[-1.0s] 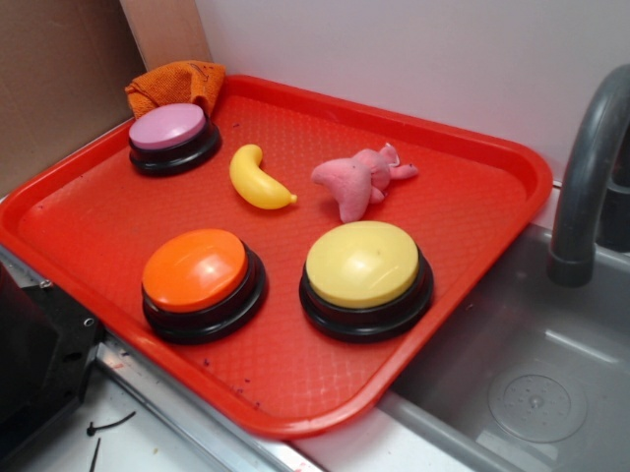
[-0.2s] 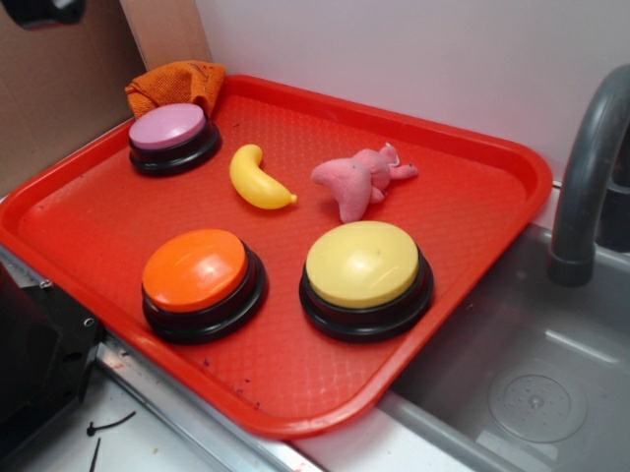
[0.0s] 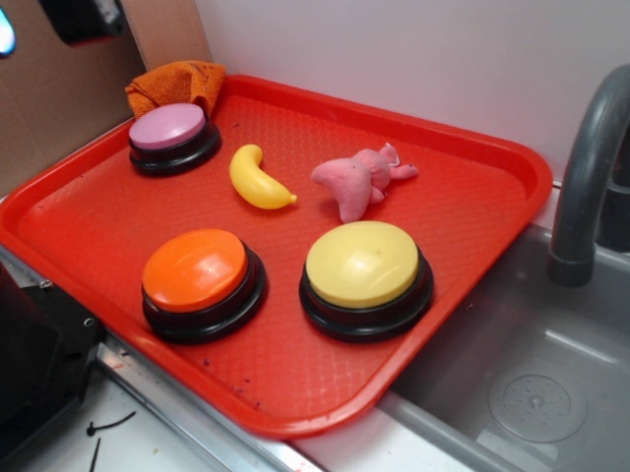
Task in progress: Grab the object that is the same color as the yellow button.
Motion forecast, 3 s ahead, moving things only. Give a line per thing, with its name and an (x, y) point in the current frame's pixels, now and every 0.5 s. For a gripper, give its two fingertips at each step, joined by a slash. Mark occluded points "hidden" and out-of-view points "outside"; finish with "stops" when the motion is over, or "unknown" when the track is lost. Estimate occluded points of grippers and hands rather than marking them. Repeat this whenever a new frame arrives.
yellow toy banana: (257, 181) (257, 181) (257, 181) (255, 182) (244, 188) (192, 109) (130, 1)
robot's right gripper: (9, 53)/(96, 37) (103, 110)/(186, 84) (180, 161)/(251, 139) (213, 195)/(278, 174) (216, 195)/(259, 183) (185, 113)/(230, 116) (140, 9)/(185, 11)

